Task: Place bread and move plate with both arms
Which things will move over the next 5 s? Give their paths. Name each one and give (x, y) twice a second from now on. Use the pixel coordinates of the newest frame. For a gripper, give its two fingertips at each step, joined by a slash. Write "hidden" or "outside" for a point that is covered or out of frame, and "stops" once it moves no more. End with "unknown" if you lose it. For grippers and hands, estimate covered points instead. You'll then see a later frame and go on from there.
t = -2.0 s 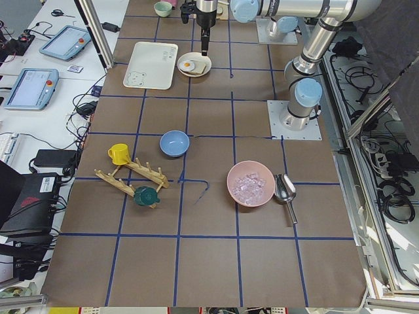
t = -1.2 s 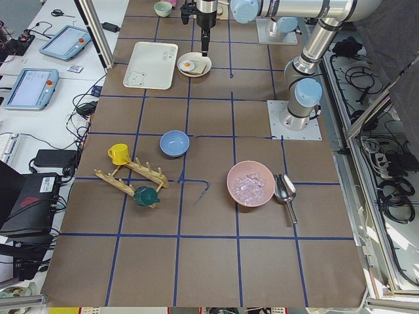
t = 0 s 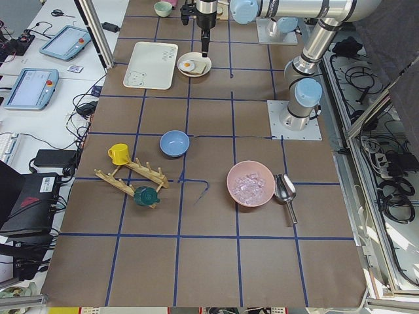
robot's right gripper: outside outside outside outside (206, 7)/outside (208, 12)/(212, 4) (208, 15)/(212, 7) (208, 15)/(211, 9) (210, 14)/(211, 11) (211, 13)/(211, 12) (210, 10)/(211, 9)

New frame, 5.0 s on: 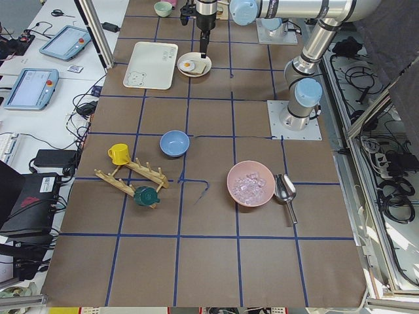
robot's left gripper: (204, 59)/(206, 46) (204, 59)/(206, 46) (204, 59)/(206, 46) (202, 60)/(204, 46) (201, 61)/(203, 47) (201, 62)/(202, 48) (200, 62)/(202, 48) (200, 62)/(202, 48) (200, 62)/(202, 49) (200, 64)/(201, 51) (195, 69)/(196, 56)
robot's right gripper: (210, 10)/(211, 9) outside outside (190, 25)/(190, 24) (190, 52)/(190, 51) (188, 66)/(189, 66) (191, 64)/(191, 63) (192, 64)/(192, 64) (188, 63)/(193, 56) (184, 36)/(189, 26) (187, 10)/(189, 1)

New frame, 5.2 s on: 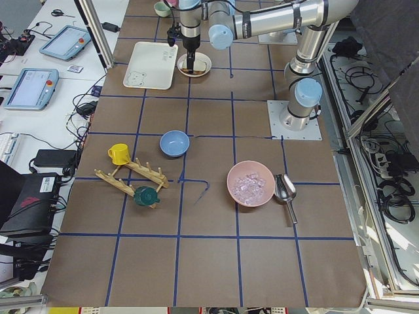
round cream plate with food: (194, 65) (194, 65) (194, 65) (194, 65) (194, 65) (193, 63) (191, 61) (189, 58) (177, 54) (163, 51) (157, 53)
robot's left gripper: (191, 74)/(193, 60) (188, 78)/(189, 65) (189, 78)/(189, 68) (188, 81)/(189, 72) (190, 82)/(190, 74) (190, 81)/(191, 76) (190, 76)/(190, 76) (188, 70)/(188, 69) (179, 66)/(179, 65) (162, 63)/(162, 62) (150, 67)/(150, 66)
robot's right gripper: (188, 5)/outside outside outside outside outside outside stops

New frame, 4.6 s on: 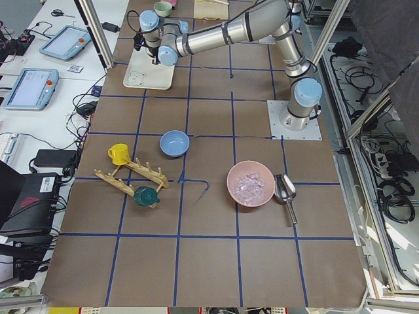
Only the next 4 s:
round cream plate with food: (160, 50) (157, 54) (154, 58) stops
robot's left gripper: (159, 63)/(159, 62) (149, 68)/(149, 68) (148, 69)/(149, 67) (147, 69)/(150, 57) (152, 67)/(155, 52) (166, 58)/(169, 45) (189, 54)/(191, 40) (200, 57)/(201, 43) (201, 60)/(202, 46)

